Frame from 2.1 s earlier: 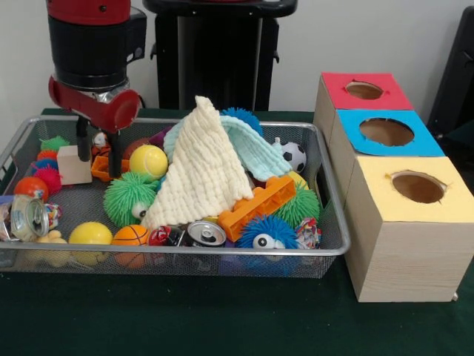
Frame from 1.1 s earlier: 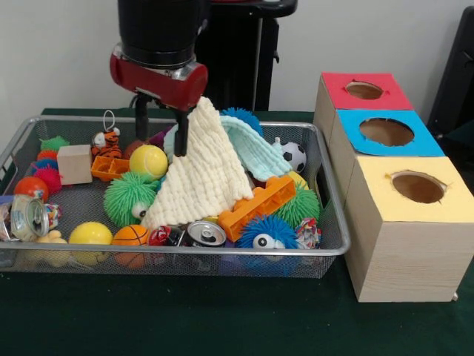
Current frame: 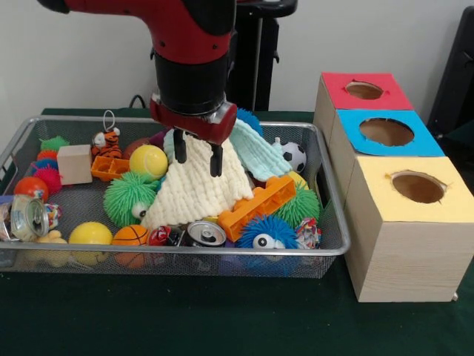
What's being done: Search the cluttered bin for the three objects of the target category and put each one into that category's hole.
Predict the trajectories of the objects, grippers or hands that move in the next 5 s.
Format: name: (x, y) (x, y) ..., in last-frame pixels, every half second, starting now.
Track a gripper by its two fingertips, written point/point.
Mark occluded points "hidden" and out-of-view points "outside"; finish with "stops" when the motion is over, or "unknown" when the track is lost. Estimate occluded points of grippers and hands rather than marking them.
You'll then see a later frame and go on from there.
cream cloth: (199, 172) (199, 172) (198, 172) (196, 173) (196, 173) (196, 172) (189, 173) (164, 173) (129, 169) (117, 171) (119, 171)
yellow tennis ball: (148, 162) (148, 162) (148, 162) (148, 162) (148, 162) (148, 162) (147, 162) (126, 169) (80, 185) (82, 184) (84, 185)
gripper: (208, 172)/(182, 162) (224, 171)/(199, 162) (227, 176)/(203, 168) (223, 178)/(199, 170) (213, 179)/(213, 179) (212, 178)/(212, 178) (202, 176)/(202, 176) (150, 161)/(150, 161) (100, 159)/(100, 159) (100, 170)/(100, 170) (106, 175)/(106, 175)

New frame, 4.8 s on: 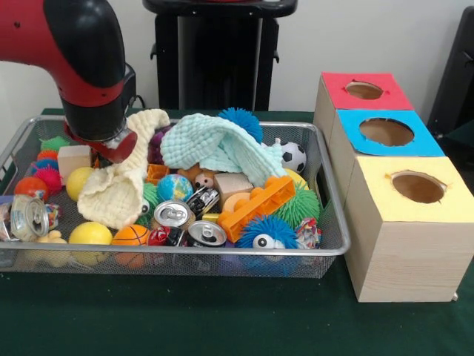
cream cloth: (119, 171) (119, 171) (116, 171) (111, 171) (100, 173) (71, 167) (54, 173) stops
yellow tennis ball: (84, 185) (84, 185) (71, 186) (66, 188) (66, 188) (68, 188) hidden hidden hidden hidden hidden
gripper: (104, 173)/(104, 173) (106, 175)/(106, 175) (101, 174)/(101, 174) (90, 171)/(90, 171) (77, 163)/(77, 163) (49, 145)/(49, 145) (44, 137)/(22, 126) (77, 122)/(55, 112) (118, 107)/(95, 99) (158, 113)/(135, 106) (202, 119)/(179, 114)

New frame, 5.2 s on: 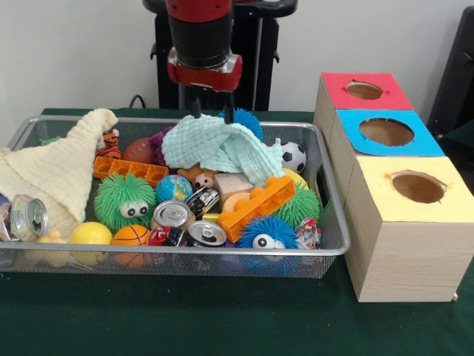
light blue cloth: (221, 147) (223, 148) (223, 149) (221, 151) (214, 155) (196, 166) (181, 176) (170, 182) (152, 190) (134, 193) (130, 194)
blue spiky ball: (238, 129) (238, 129) (238, 130) (231, 133) (218, 137) (199, 146) (183, 150) (171, 150) (150, 154) (123, 162) (119, 164)
green spiky ball with eyes: (125, 201) (125, 201) (125, 201) (125, 201) (125, 201) (123, 201) (120, 202) (117, 202) (111, 204) (98, 211) (96, 214)
gripper: (221, 122)/(197, 118) (244, 127)/(220, 123) (246, 140)/(223, 136) (228, 149)/(208, 145) (205, 155)/(205, 154) (171, 167)/(171, 167) (155, 171)/(154, 171) (143, 171)/(143, 171) (126, 173)/(126, 173) (98, 181)/(98, 181) (105, 189)/(82, 179)

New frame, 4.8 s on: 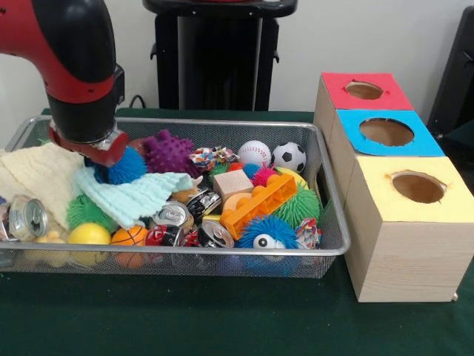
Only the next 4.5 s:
gripper: (94, 183)/(91, 183) (106, 188)/(84, 179) (128, 168)/(102, 159) (164, 150)/(136, 142) (198, 158)/(170, 151) (226, 170)/(199, 165) (233, 184)/(206, 179) (224, 213)/(196, 207) (215, 232)/(186, 225) (212, 235)/(183, 227)

